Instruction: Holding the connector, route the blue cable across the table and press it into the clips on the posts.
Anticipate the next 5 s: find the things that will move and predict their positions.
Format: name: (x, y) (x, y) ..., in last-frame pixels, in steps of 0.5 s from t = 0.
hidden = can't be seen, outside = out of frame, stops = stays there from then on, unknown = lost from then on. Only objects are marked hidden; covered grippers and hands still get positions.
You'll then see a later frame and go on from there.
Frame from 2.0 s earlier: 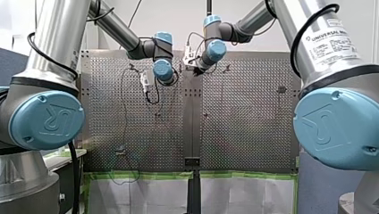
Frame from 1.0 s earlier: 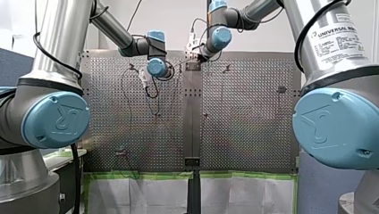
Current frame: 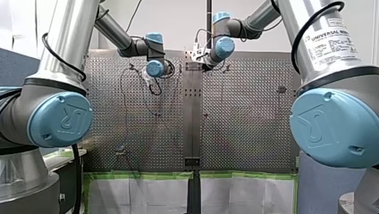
robot's left gripper: (171, 67) (172, 70) (171, 71) (170, 74) (167, 76) (169, 74) (174, 61) (186, 48) (194, 57) (195, 63) (196, 66)
robot's right gripper: (203, 68) (207, 66) (210, 68) stops

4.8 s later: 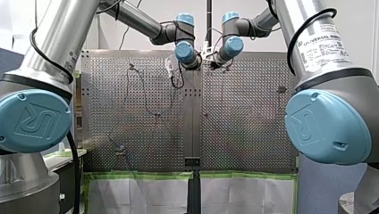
blue cable with connector: (149, 109) (149, 109) (149, 109) (149, 109) (149, 109) (149, 109) (150, 110) (150, 111) (152, 111) (154, 109) (158, 106)
robot's left gripper: (196, 64) (197, 63) (197, 69) (196, 72) (196, 71) (194, 74) (191, 66) (193, 73) (190, 81) (191, 97) (188, 121)
robot's right gripper: (212, 66) (212, 66) (212, 66) (212, 66) (213, 66) (212, 68) (211, 75) (211, 83) (215, 92) (218, 99) (220, 106)

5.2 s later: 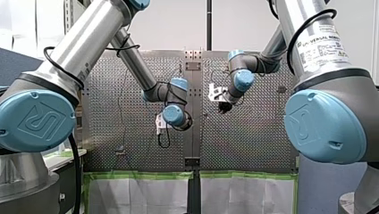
robot's left gripper: (188, 123) (191, 117) (195, 118) (197, 116) (199, 122) (197, 122) (197, 119) (200, 121) (199, 121) (198, 116) (197, 126)
robot's right gripper: (221, 110) (225, 110) (225, 118) (225, 113) (229, 115) (229, 114) (226, 113) (226, 113) (230, 115) stops

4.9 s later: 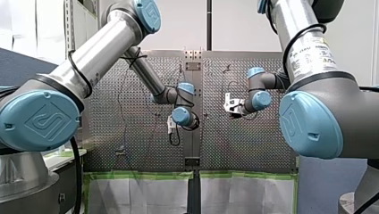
robot's left gripper: (198, 123) (200, 121) (200, 116) (197, 118) (195, 115) (195, 120) (200, 115) (212, 105) (219, 112) (221, 115) (225, 111)
robot's right gripper: (232, 115) (231, 114) (232, 114) (232, 113) (235, 112) (235, 112) (235, 113) (236, 113) (239, 113) (241, 113) (243, 113)

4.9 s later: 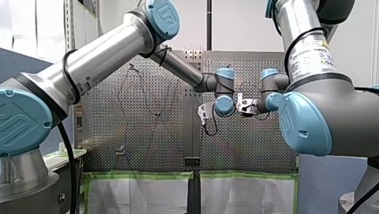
blue cable with connector: (166, 104) (166, 104) (166, 104) (166, 104) (166, 104) (166, 104) (168, 102) (169, 99) (170, 97) stops
robot's left gripper: (225, 108) (226, 111) (225, 118) (225, 119) (226, 118) (225, 117) (227, 100) (226, 86) (216, 87) (218, 79) (217, 75)
robot's right gripper: (243, 113) (243, 113) (243, 113) (243, 113) (243, 114) (243, 113) (242, 101) (240, 87) (241, 77) (241, 65) (243, 65)

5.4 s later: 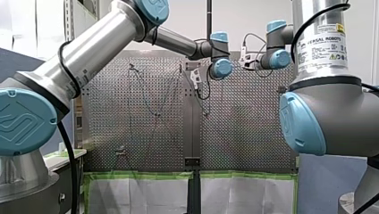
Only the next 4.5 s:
robot's left gripper: (212, 73) (213, 70) (219, 77) (221, 79) (225, 77) (235, 64) (227, 54) (211, 48) (209, 57) (207, 67)
robot's right gripper: (246, 66) (249, 64) (252, 68) stops

